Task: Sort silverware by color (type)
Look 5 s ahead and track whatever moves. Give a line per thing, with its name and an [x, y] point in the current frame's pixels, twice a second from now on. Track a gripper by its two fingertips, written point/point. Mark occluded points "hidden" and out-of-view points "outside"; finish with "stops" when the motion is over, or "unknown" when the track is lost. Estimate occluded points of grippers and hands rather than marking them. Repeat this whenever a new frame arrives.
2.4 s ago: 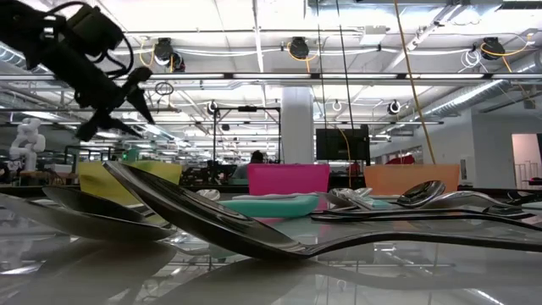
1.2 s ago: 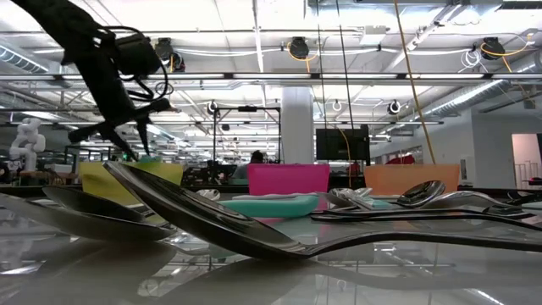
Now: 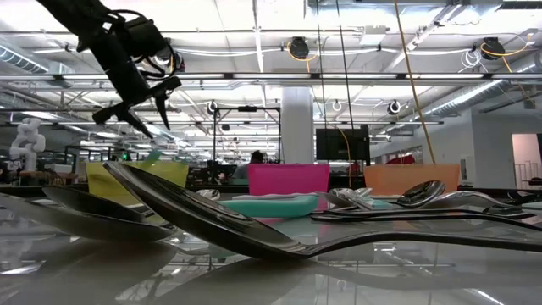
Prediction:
teal-handled spoon: [161, 213] [161, 213] [161, 213] [161, 213] [161, 213] [161, 213] [161, 213] [160, 214] [158, 214] [157, 173] [152, 118]
steel spoon: [125, 207] [125, 207] [125, 207] [125, 207] [125, 207] [125, 207] [125, 207] [125, 207] [133, 206] [150, 205] [158, 204]
robot's left gripper: [155, 139]/[172, 131] [175, 103]/[190, 91] [175, 73]/[191, 56] [162, 69]/[176, 50] [145, 56]/[156, 32] [137, 48]/[147, 23] [143, 49]/[154, 25] [143, 49]/[155, 24] [155, 25]/outside [154, 26]/outside [151, 29]/outside
robot's right gripper: outside outside [364, 17]/[367, 34] [372, 11]/[372, 30] [375, 1]/[358, 29] [334, 43]/[305, 70] [325, 125]/[276, 146] [304, 195]/[264, 201] [290, 221]/[273, 219] [281, 188]/[270, 188] [264, 85]/[255, 91]

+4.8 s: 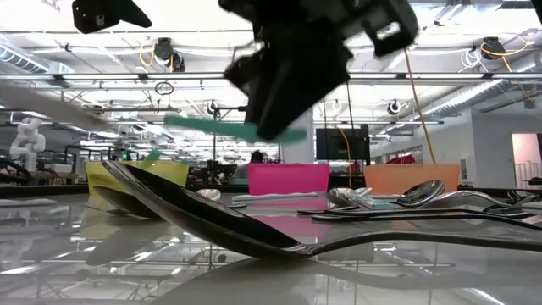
teal-handled spoon: [152, 118] hidden hidden hidden hidden [169, 0] hidden hidden hidden hidden hidden
robot's left gripper: [153, 28]/outside [154, 23]/outside outside outside outside outside outside outside outside outside outside
robot's right gripper: [269, 128]/[260, 131] [261, 10]/[253, 20] outside outside [259, 1]/[260, 10] outside outside outside outside outside outside

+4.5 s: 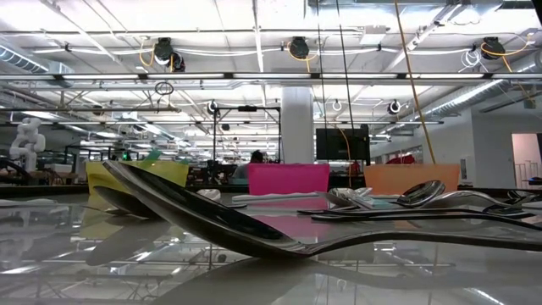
teal-handled spoon: hidden hidden hidden hidden [158, 64] [153, 100] [151, 135] [153, 151] [151, 158] [149, 166] [148, 171]
robot's left gripper: outside outside outside [173, 40]/[175, 39] [175, 64]/[175, 64] [168, 108]/[167, 108] [160, 146]/[159, 145] [168, 145]/[167, 145] [158, 157]/[159, 156] [158, 158]/[159, 158] [155, 168]/[157, 168]
robot's right gripper: outside outside outside outside outside outside/[311, 0] outside stops

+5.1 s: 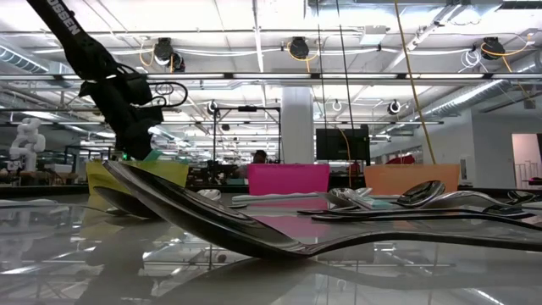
robot's left gripper: [155, 168]/[157, 168] [153, 167]/[158, 165] [181, 126]/[189, 119] [201, 108]/[208, 96] [187, 107]/[193, 93] [179, 97]/[190, 79] [163, 95]/[181, 76] [95, 91]/[109, 70] [85, 108]/[89, 90] [100, 101]/[94, 78] [32, 188]/[6, 183]
robot's right gripper: outside outside outside outside/[323, 6] outside/[342, 7] outside/[371, 12] [432, 53]/[426, 65] [388, 38]/[394, 55] [351, 25]/[362, 44] [345, 30]/[357, 49] [378, 46]/[386, 63]

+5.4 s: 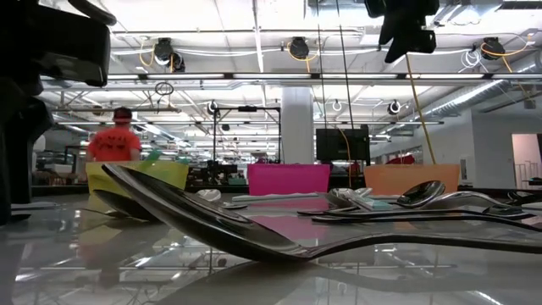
robot's left gripper: [21, 223]/outside [32, 207]/[31, 207] [133, 92]/[133, 92] outside outside outside outside outside outside outside outside
robot's right gripper: [383, 45]/[389, 62] [378, 42]/[384, 60] [368, 35]/[374, 53] outside/[353, 15] outside outside outside outside outside outside outside

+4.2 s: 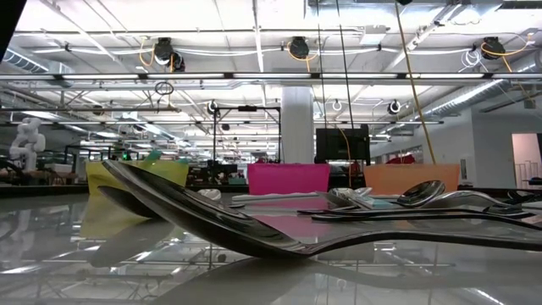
robot's left gripper: outside outside outside outside outside outside outside outside [311, 0]/outside stops
robot's right gripper: outside outside outside outside outside outside outside outside/[347, 3] [352, 0]/[355, 5] [339, 3]/[341, 8] [328, 8]/[330, 13]

